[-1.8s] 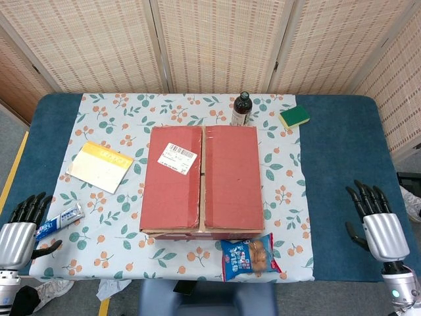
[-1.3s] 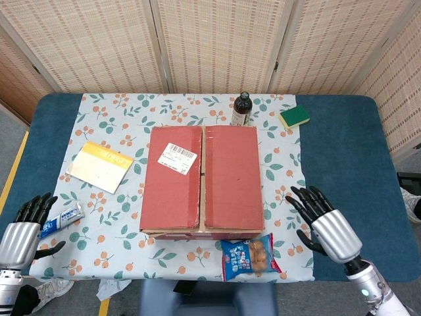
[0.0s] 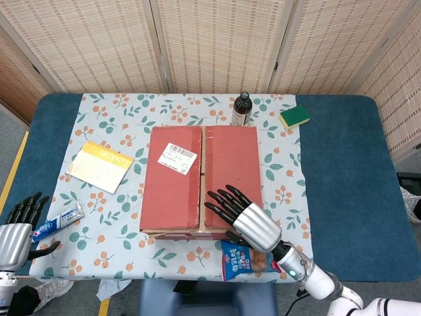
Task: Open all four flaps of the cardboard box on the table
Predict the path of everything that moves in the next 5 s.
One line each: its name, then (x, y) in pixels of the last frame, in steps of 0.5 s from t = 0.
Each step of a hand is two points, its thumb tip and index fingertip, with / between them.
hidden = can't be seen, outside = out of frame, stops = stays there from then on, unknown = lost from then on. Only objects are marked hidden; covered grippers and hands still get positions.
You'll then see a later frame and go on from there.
red cardboard box: (203, 182) (203, 182) (203, 182) (203, 181) (203, 181) (210, 182) stops
left robot hand: (59, 242)/(48, 197) (56, 244)/(44, 198) (54, 244)/(41, 198) (51, 241)/(35, 196) (54, 241)/(40, 196) (60, 243)/(50, 198) (72, 245)/(68, 201) (95, 236)/(101, 198) (132, 228)/(146, 193) (172, 230)/(192, 193) (197, 239)/(221, 203)
right robot hand: (227, 232)/(205, 203) (218, 228)/(196, 199) (212, 224)/(189, 190) (206, 217)/(185, 187) (232, 214)/(216, 182) (290, 223)/(286, 191) (332, 232)/(341, 199) (344, 232)/(358, 198) (347, 228)/(362, 192) (358, 226)/(378, 188) (371, 230)/(398, 192)

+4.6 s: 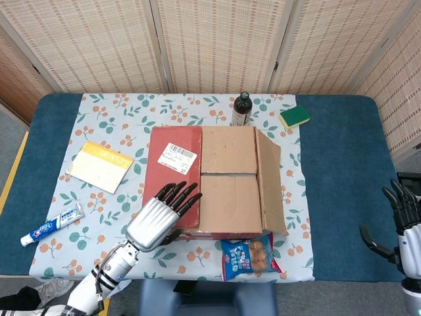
red cardboard box: (210, 182) (210, 182) (210, 182) (210, 182) (210, 182) (208, 181) (202, 179) (196, 179) (200, 180) stops
left robot hand: (180, 230)/(201, 194) (201, 241)/(226, 205) (202, 233)/(226, 197) (199, 224)/(220, 188) (189, 218)/(206, 178) (163, 207)/(172, 164) (133, 196)/(133, 150) (101, 194)/(96, 150) (88, 212)/(84, 170) (85, 214)/(79, 173) (76, 214)/(69, 172)
right robot hand: (361, 226)/(383, 188) (374, 231)/(401, 193) (383, 232)/(416, 196) (386, 233)/(420, 196) (384, 235)/(418, 197) (382, 235)/(414, 198) (377, 234)/(407, 197) (360, 228)/(382, 189) (315, 206)/(317, 167) (257, 185)/(248, 147) (236, 176)/(226, 141)

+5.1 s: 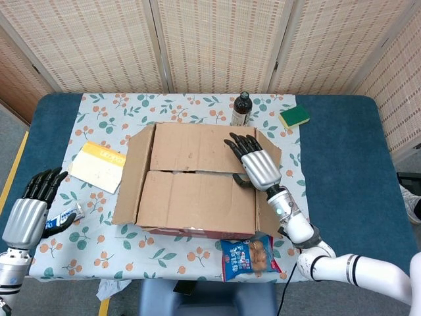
red cardboard box: (200, 180) (200, 180) (200, 176) (201, 170) (201, 167) (201, 167) (201, 167) (201, 167) (201, 167) (201, 167) (199, 182)
left robot hand: (74, 214)/(67, 172) (69, 211)/(61, 170) (66, 207)/(57, 166) (64, 203)/(55, 163) (63, 204)/(55, 164) (63, 207)/(55, 166) (62, 207)/(52, 167) (61, 207)/(51, 167) (65, 207)/(56, 167) (69, 207)/(61, 167) (76, 207)/(69, 167)
right robot hand: (234, 174)/(224, 140) (235, 159)/(231, 117) (246, 132)/(250, 91) (257, 113)/(267, 75) (252, 131)/(258, 91) (244, 159)/(244, 120) (236, 174)/(232, 138) (232, 184)/(225, 147) (237, 193)/(225, 149) (247, 220)/(226, 168) (268, 266)/(237, 210)

